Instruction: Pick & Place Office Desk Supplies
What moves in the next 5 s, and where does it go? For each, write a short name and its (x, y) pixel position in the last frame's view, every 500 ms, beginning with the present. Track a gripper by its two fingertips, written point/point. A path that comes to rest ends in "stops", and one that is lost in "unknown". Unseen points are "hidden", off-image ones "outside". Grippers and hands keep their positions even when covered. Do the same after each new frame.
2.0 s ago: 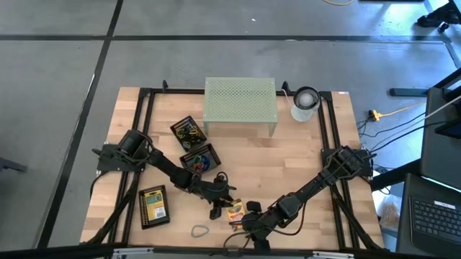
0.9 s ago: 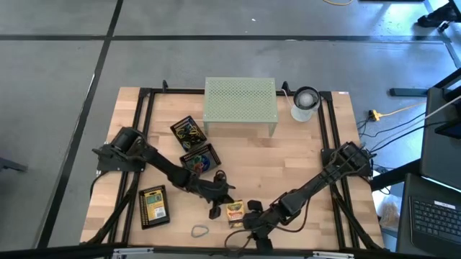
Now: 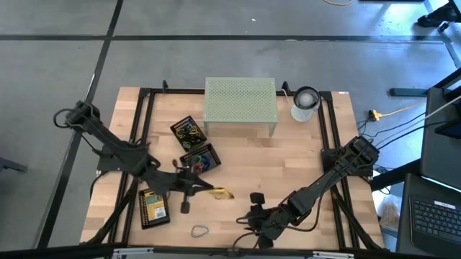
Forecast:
yellow crayon box: (220, 193) (193, 202) (153, 206) (153, 206) (154, 207) (156, 202) (155, 199) (155, 198) (156, 198) (157, 202) (157, 209)
robot's left gripper: (214, 187)/(214, 187) (188, 196)/(188, 196) (155, 201)/(155, 201) (156, 205)/(156, 205) (156, 204)/(156, 204) (153, 192)/(154, 195) (147, 180)/(149, 185) (150, 180)/(152, 185) (150, 185)/(152, 190) (152, 183)/(154, 189) (178, 194)/(178, 200)
robot's right gripper: (245, 229)/(244, 220) (240, 219)/(240, 210) (238, 215)/(238, 206) (238, 215)/(238, 206) (237, 215)/(237, 206) (236, 213)/(236, 204) (236, 213)/(236, 204) (236, 213)/(236, 204) stops

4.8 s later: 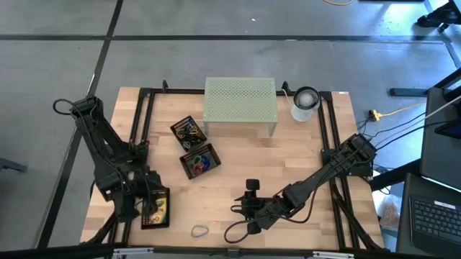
robot's left gripper: (164, 188)/(165, 193) (192, 215)/(191, 221) (203, 225)/(200, 231) (204, 226)/(201, 232) (203, 225)/(199, 234) (208, 222)/(202, 234) (209, 222)/(207, 227) (209, 225)/(209, 225) (210, 179)/(210, 179) (203, 134)/(203, 134) (192, 119)/(192, 119)
robot's right gripper: (235, 209)/(235, 200) (235, 209)/(235, 200) (235, 209)/(235, 200) (237, 217)/(236, 208) stops

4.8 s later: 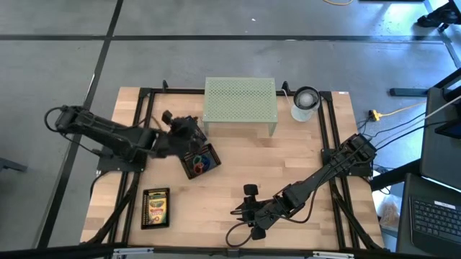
black basket with colorful hair ties: (200, 161) (200, 161) (200, 161) (200, 161) (200, 161) (201, 161) (202, 161) (217, 167) (238, 170) stops
robot's left gripper: (198, 118)/(198, 118) (187, 124)/(187, 124) (185, 126)/(188, 128) (204, 144)/(205, 149) (190, 174)/(187, 180) (187, 171)/(184, 176) (191, 174)/(190, 176) (213, 184)/(213, 184) (237, 189)/(237, 189) (240, 184)/(239, 188) (219, 173)/(218, 180)
robot's right gripper: (237, 218)/(236, 209) (237, 218)/(236, 209) (237, 218)/(236, 209) (237, 218)/(236, 209) (230, 221)/(229, 211) (228, 222)/(227, 213) (228, 222)/(227, 213) (226, 219)/(225, 210) (232, 230)/(230, 221) (238, 235)/(236, 225) (235, 213)/(236, 204)

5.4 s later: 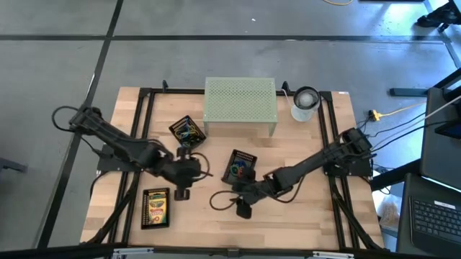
black basket with colorful hair ties: (239, 169) (239, 169) (243, 159) (246, 150) (250, 140) (263, 112) (267, 101) (268, 97) (269, 95) (270, 93) (271, 91)
robot's left gripper: (198, 173)/(198, 180) (191, 176)/(191, 183) (190, 178)/(189, 185) (188, 181)/(188, 188) (189, 179)/(189, 186) (191, 173)/(191, 180) (192, 169)/(192, 177) (192, 170)/(192, 177) (192, 170)/(192, 177) (193, 160)/(194, 167) (184, 146)/(187, 153)
robot's right gripper: (230, 201)/(232, 190) (230, 195)/(233, 183) (233, 187)/(234, 186) (237, 192)/(237, 191) (247, 161)/(247, 161) (259, 129)/(259, 129) (263, 113)/(263, 113) (264, 111)/(264, 111) (264, 112)/(265, 107) (258, 109)/(261, 99) (252, 120)/(254, 110)

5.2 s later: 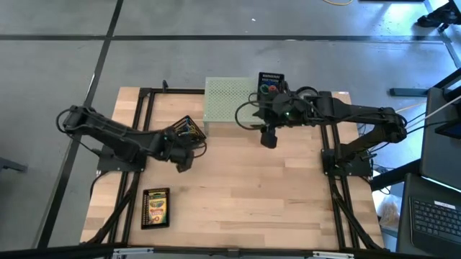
grey rubber band: hidden hidden hidden hidden hidden (204, 145) hidden hidden hidden (240, 97) (240, 97)
black basket with rubber bands: (187, 133) (187, 133) (187, 132) (188, 139) (191, 149) (200, 149) (215, 130) (232, 105) (238, 100) stops
robot's left gripper: (183, 143)/(186, 151) (191, 140)/(195, 147) (191, 143)/(194, 148) (192, 152)/(192, 153) (190, 161)/(190, 161) (195, 173)/(195, 173) (211, 140)/(211, 140) (229, 117)/(229, 117) (236, 114)/(237, 115) (234, 109)/(235, 114) (215, 110)/(216, 116)
robot's right gripper: (251, 126)/(253, 115) (250, 132)/(252, 121) (250, 134)/(252, 123) (250, 134)/(252, 123) (250, 134)/(252, 123) (250, 134)/(252, 123) (250, 134)/(252, 123) (250, 133)/(252, 123) (250, 133)/(252, 123) (250, 134)/(253, 124) (259, 134)/(262, 125)

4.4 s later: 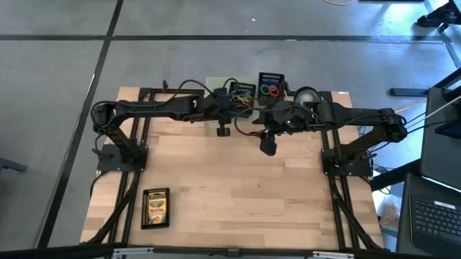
yellow crayon box: (157, 209) (157, 209) (157, 209) (157, 209) (157, 209) (157, 209) (157, 209) (157, 209) (157, 209) (163, 207) (169, 205)
black basket with crayons: (156, 209) (156, 209) (156, 209) (156, 209) (156, 209) (156, 209) (156, 209) (156, 209) (156, 209) (161, 207) (169, 204)
robot's left gripper: (235, 109)/(236, 114) (216, 106)/(217, 113) (222, 117)/(222, 120) (225, 113)/(225, 115) (229, 113)/(230, 115) (225, 113)/(225, 114) (197, 140)/(197, 145) (167, 188)/(166, 197) (156, 224)/(155, 233) (154, 224)/(152, 233) (154, 228)/(154, 228)
robot's right gripper: (250, 134)/(253, 124) (257, 133)/(260, 124) (260, 134)/(264, 125) stops

